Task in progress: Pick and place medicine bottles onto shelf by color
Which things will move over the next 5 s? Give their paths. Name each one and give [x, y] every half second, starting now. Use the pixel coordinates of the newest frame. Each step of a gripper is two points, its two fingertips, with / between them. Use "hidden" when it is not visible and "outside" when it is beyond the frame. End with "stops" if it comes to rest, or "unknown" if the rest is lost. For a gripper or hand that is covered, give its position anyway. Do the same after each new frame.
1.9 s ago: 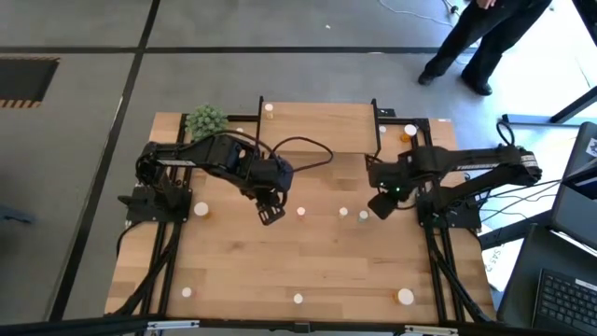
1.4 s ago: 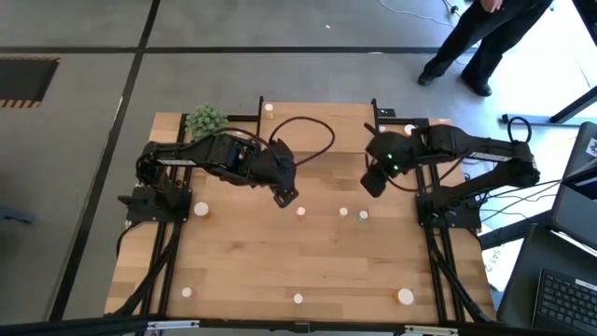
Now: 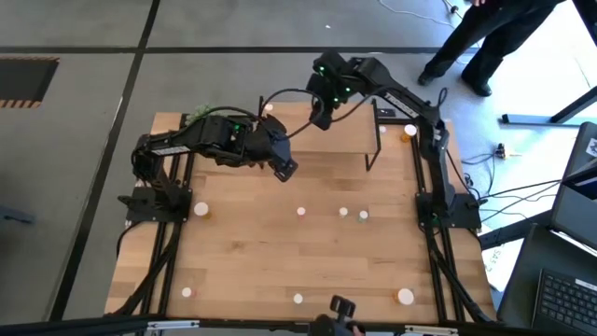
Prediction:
robot's right gripper: [313, 114]/[315, 108] [331, 116]/[334, 111] [345, 108]/[348, 103] [330, 111]/[333, 106] [340, 114]/[344, 108] [346, 122]/[350, 117] [349, 123]/[352, 118] [357, 115]/[361, 110] [358, 113]/[363, 108] [364, 115]/[368, 111] [366, 116]/[370, 111]

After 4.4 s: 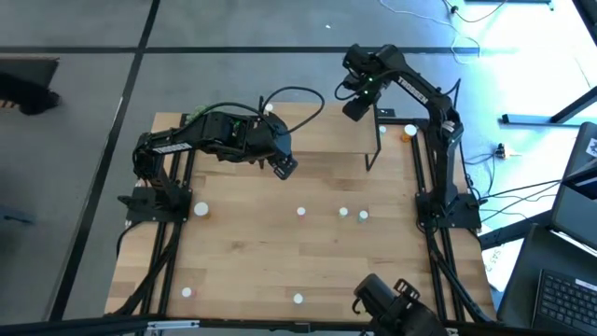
robot's left gripper: [277, 141]/[285, 150] [277, 141]/[285, 150] [277, 141]/[285, 150] [277, 141]/[285, 150] [277, 141]/[285, 150] [278, 144]/[286, 153] [278, 144]/[286, 153] [278, 144]/[286, 153] [276, 140]/[285, 148] [275, 146]/[283, 154] [302, 132]/[307, 142]
robot's right gripper: [360, 113]/[364, 108] [365, 116]/[369, 111] [367, 119]/[371, 114] [367, 119]/[371, 114] [365, 119]/[370, 113] [365, 117]/[371, 110] [366, 109]/[371, 102] [370, 92]/[376, 84] [379, 108]/[383, 97] [394, 133]/[394, 121] [405, 136]/[406, 123]

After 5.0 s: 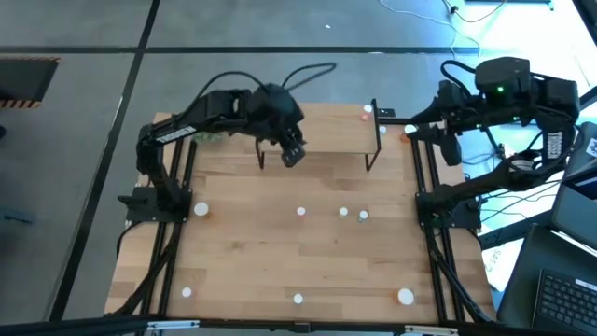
robot's left gripper: [302, 132]/[307, 142] [333, 98]/[337, 109] [353, 103]/[357, 112] [358, 107]/[362, 116] [359, 105]/[363, 114] [358, 108]/[363, 116] [360, 111]/[364, 120] stops
robot's right gripper: [405, 136]/[406, 123] [407, 135]/[407, 123] [408, 124]/[410, 111] [400, 115]/[405, 104] [402, 109]/[407, 98] [400, 104]/[406, 94] stops

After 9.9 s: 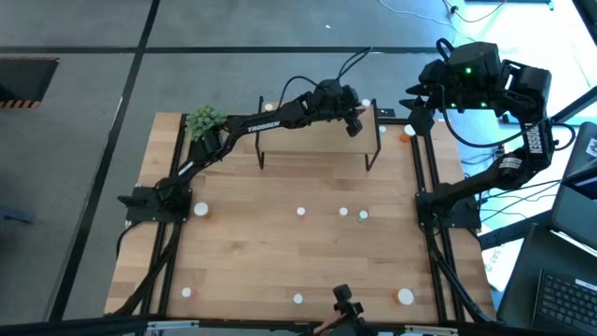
small red medicine bottle with white cap: [363, 106] [360, 103] [354, 105] [349, 104] [341, 103] [336, 101] [332, 102] hidden hidden hidden hidden
robot's left gripper: [363, 105]/[365, 109] [359, 101]/[362, 105] [353, 104]/[356, 108] [347, 101]/[350, 106] [339, 101]/[342, 106] [334, 101]/[337, 106] [327, 101]/[330, 106] [325, 98]/[328, 102] [320, 102]/[323, 106] [313, 98]/[317, 103] [313, 101]/[316, 105]

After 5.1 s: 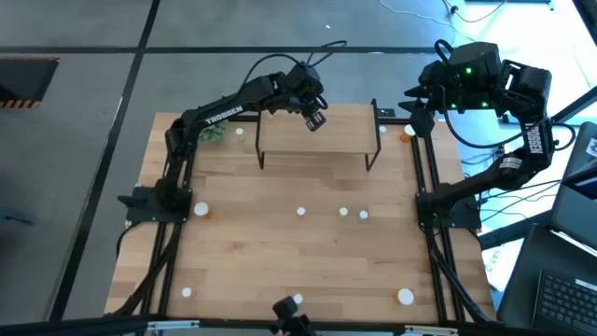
small red medicine bottle with white cap: hidden hidden hidden [327, 107] [329, 109] [323, 100] [322, 99] [313, 100] [303, 100] [295, 101] [293, 102]
robot's left gripper: [314, 101]/[317, 106] [316, 101]/[320, 106] [316, 101]/[320, 106] [322, 102]/[325, 107] [326, 107]/[329, 112] [320, 97]/[323, 103] [320, 96]/[323, 101] [316, 102]/[318, 107] [299, 98]/[302, 104] [294, 99]/[298, 104] [293, 99]/[297, 103]

